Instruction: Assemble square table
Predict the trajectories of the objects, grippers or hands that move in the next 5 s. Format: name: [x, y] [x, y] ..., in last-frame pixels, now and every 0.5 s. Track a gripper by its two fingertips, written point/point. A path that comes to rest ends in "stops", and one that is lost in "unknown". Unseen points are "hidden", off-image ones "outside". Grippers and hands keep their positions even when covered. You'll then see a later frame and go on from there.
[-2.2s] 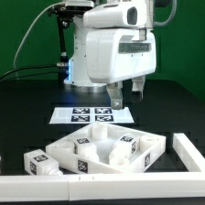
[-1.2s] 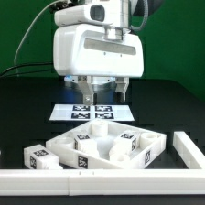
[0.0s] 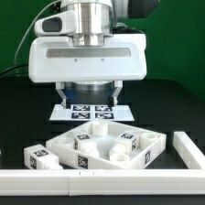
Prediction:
white square tabletop: [107, 146] [107, 146] [107, 146] [107, 146] [108, 146] [111, 145] [117, 145] [127, 147] [140, 151] stops
white table leg: [86, 145] [86, 145] [86, 145] [86, 145] [87, 145] [91, 144] [99, 144] [111, 149] [129, 154] [131, 155] [132, 155]
white table leg: [124, 144] [124, 144] [124, 144] [124, 144] [125, 144] [128, 142] [134, 139] [141, 141] [148, 145] [150, 147] [149, 147]
gripper: [71, 108]/[108, 107] [67, 115]/[100, 115] [62, 122]/[89, 124] [64, 128]/[91, 131] [69, 135]/[94, 139] [80, 137]/[83, 137] [81, 139]/[84, 139] [85, 144]/[88, 144] [93, 153]/[96, 152] [94, 154]/[97, 154] [89, 155]/[102, 154]

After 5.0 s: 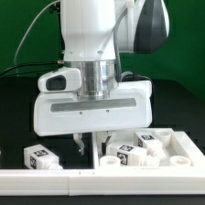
white table leg: [132, 155] [141, 157] [141, 157] [141, 157] [141, 157] [141, 157] [144, 155] [143, 145] [146, 124] [139, 113] [128, 113]
white table leg: [149, 147] [149, 147] [149, 147] [149, 147] [150, 147] [158, 145] [158, 143] [154, 144] [152, 144] stops
gripper: [89, 155]/[102, 154] [89, 138]/[125, 134] [106, 138]/[140, 131] [109, 141]/[142, 133] [101, 152]/[134, 144] [111, 153]/[143, 146] [117, 155]/[148, 148] [124, 150]/[138, 147] [133, 110]/[146, 108] [127, 112]/[140, 110] [103, 109]/[111, 107]

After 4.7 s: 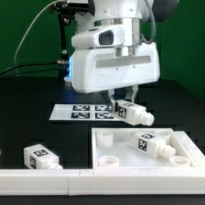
white table leg: [132, 113] [126, 113] [122, 114] [119, 115] [111, 117] [103, 119] [101, 119] stops
gripper: [116, 111]/[126, 109] [103, 110]/[110, 107] [108, 113]/[111, 111] [106, 117]/[103, 114] [106, 121]/[99, 117] [104, 125]/[92, 122] [110, 120]/[86, 114] [137, 116]/[113, 110] [136, 121]/[121, 114] [147, 126]/[152, 120] [149, 128]/[167, 122]

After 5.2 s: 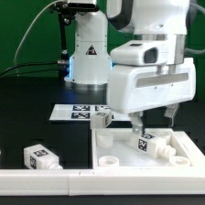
white table leg: [152, 144] [152, 144] [150, 145] [145, 131] [139, 117] [133, 112] [131, 109] [140, 107] [143, 111] [144, 116] [144, 118]
gripper: [143, 133]/[166, 126] [131, 142]/[156, 134] [136, 142]/[150, 136] [137, 134]/[141, 129] [128, 111]/[123, 107] [143, 105]/[131, 102] [141, 105]/[128, 102] [152, 103]/[139, 101] [154, 113]/[142, 110] [152, 116]/[140, 114] [153, 115]/[130, 109]

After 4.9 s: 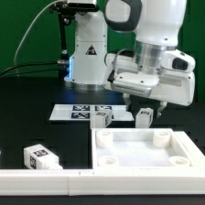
gripper: [153, 116]/[133, 112] [162, 107]/[137, 100] [162, 109]/[146, 102] [157, 108]/[159, 102] [153, 109]/[166, 103] [162, 105]/[188, 101] [143, 111]/[174, 110] [141, 111]/[171, 112] [138, 105]/[168, 109] [133, 114]/[163, 112] [132, 113]/[162, 111]

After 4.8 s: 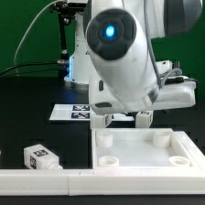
white table leg: [144, 118] [144, 118] [144, 118] [144, 118] [149, 109] [159, 95] [169, 92] [179, 91] [188, 93] [190, 98] [186, 105]
gripper: [133, 115]/[163, 112] [133, 115]/[162, 114] [132, 110]/[160, 113] [136, 114]/[155, 116] [142, 106]/[154, 107] [151, 94]/[164, 95] [164, 79]/[180, 78] [165, 86]/[182, 83] [180, 77]/[199, 74] [184, 90]/[203, 88] [178, 96]/[197, 94]

